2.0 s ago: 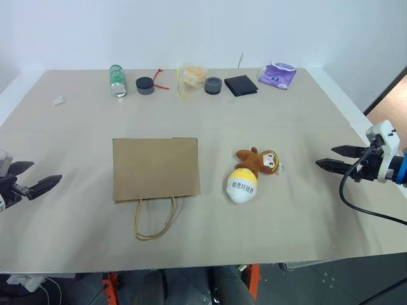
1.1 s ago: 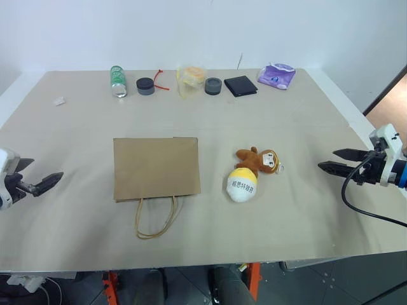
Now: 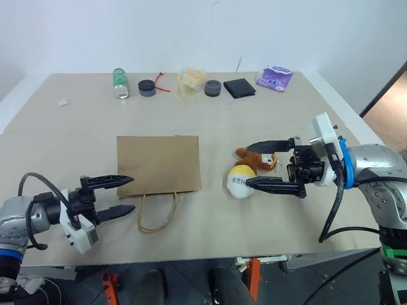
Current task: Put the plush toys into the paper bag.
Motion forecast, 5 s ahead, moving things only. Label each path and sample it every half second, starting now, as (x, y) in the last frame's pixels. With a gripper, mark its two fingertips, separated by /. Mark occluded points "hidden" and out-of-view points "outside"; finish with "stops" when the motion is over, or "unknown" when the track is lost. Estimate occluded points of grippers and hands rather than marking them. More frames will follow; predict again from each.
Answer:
brown paper bag: (157, 166) (157, 166) (158, 163) (162, 147) (166, 150) (166, 151) (165, 152) (165, 148) (165, 144) stops
left gripper: (134, 179)/(135, 207) (144, 191)/(141, 218) (156, 190)/(155, 199) (162, 163)/(161, 166) (171, 161)/(170, 164) (170, 150)/(170, 154) (163, 133)/(165, 137) (156, 121)/(158, 124) (149, 109)/(151, 111) (155, 112)/(157, 114) (155, 111)/(158, 113)
right gripper: (245, 148)/(245, 182) (245, 148)/(243, 182) (242, 151)/(240, 181) (225, 164)/(222, 179) (191, 164)/(190, 166) (178, 160)/(176, 163) (167, 157)/(166, 161) (172, 158)/(170, 162) (176, 158)/(174, 162) (239, 132)/(224, 150) (240, 167)/(232, 180)

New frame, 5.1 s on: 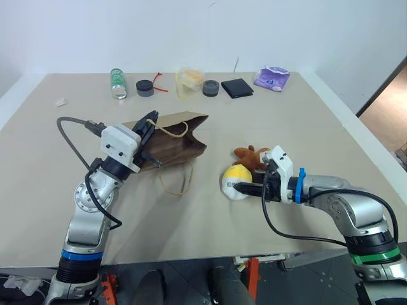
brown paper bag: (163, 141) (162, 140) (164, 139) (163, 138) (164, 139) (159, 134) (156, 131) (156, 132) (154, 131) stops
yellow and white capsule plush: (237, 182) (203, 151) (170, 148) (165, 141) (171, 140) (168, 136) (162, 136) (162, 137) hidden hidden hidden
brown monkey plush: (257, 161) hidden (257, 161) (257, 161) (257, 161) (255, 158) (234, 147) (169, 135) (151, 128) (152, 136) (150, 141)
left gripper: (155, 111)/(158, 113) (157, 111)/(159, 114) (157, 110)/(160, 112) (156, 109)/(159, 111) (151, 102)/(154, 103) (134, 91)/(137, 93) (134, 92)/(137, 94) (134, 93)/(137, 95) (134, 93)/(137, 95) (132, 92)/(135, 94) (128, 89)/(131, 91)
right gripper: (240, 174)/(233, 186) (207, 146)/(201, 152) (172, 144)/(166, 150) (176, 136)/(168, 145) (232, 134)/(218, 146) (249, 145)/(241, 154) (227, 134)/(222, 138) (162, 122)/(158, 127) (145, 112)/(138, 122) (166, 118)/(155, 139) (190, 122)/(180, 147)

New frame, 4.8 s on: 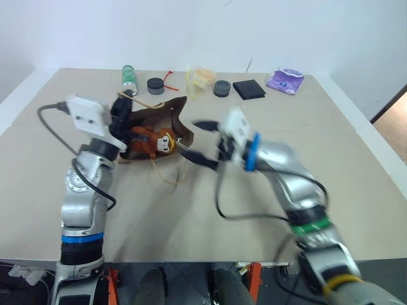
brown paper bag: (155, 131) (150, 130) (146, 129) (144, 128) (143, 129) (148, 131) (155, 133) (163, 136) stops
yellow and white capsule plush: hidden hidden hidden (147, 138) (146, 138) (149, 138) (154, 137) (159, 136) hidden hidden hidden
brown monkey plush: (153, 141) (146, 142) (139, 142) (135, 142) (134, 142) (139, 142) (146, 140) (153, 138) stops
left gripper: (128, 90)/(132, 91) (128, 89)/(131, 91) (127, 88)/(131, 90) (127, 86)/(131, 87) (126, 84)/(130, 85) (129, 87)/(135, 88) (134, 93)/(145, 95) (138, 100)/(155, 101) (132, 123)/(153, 126) (117, 129)/(142, 135) (114, 131)/(140, 140)
right gripper: (193, 123)/(181, 152) (186, 120)/(178, 139) (179, 116)/(175, 126) (180, 104)/(177, 111) (189, 130)/(184, 155) (183, 130)/(178, 158) (186, 115)/(180, 140) (188, 100)/(182, 122) (199, 118)/(188, 138) (180, 131)/(174, 141) (162, 135)/(160, 138)

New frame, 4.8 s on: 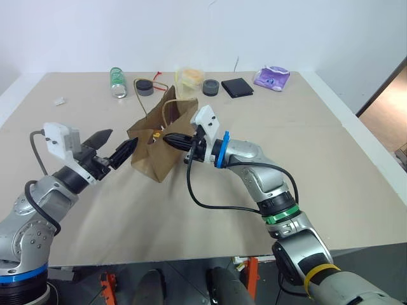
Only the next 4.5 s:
brown paper bag: (162, 135) (159, 135) (156, 134) (155, 134) (158, 135) (176, 145) (199, 162) (204, 173) (200, 174) (198, 177)
brown monkey plush: (155, 138) hidden hidden hidden hidden hidden hidden hidden hidden (189, 177)
left gripper: (113, 130)/(138, 137) (116, 134)/(143, 143) (119, 139)/(147, 149) (121, 139)/(150, 148) (132, 141)/(150, 147) (150, 150)/(154, 151) (165, 160)/(169, 163) (167, 168)/(170, 171) (139, 154)/(147, 163) (107, 138)/(122, 155)
right gripper: (164, 135)/(162, 139) (159, 135)/(158, 138) (155, 134)/(153, 137) (153, 134)/(151, 137) (152, 133)/(150, 136) (188, 114)/(185, 122) (248, 88)/(243, 103) (265, 93)/(254, 109) (272, 102)/(263, 119) (282, 113)/(275, 131)

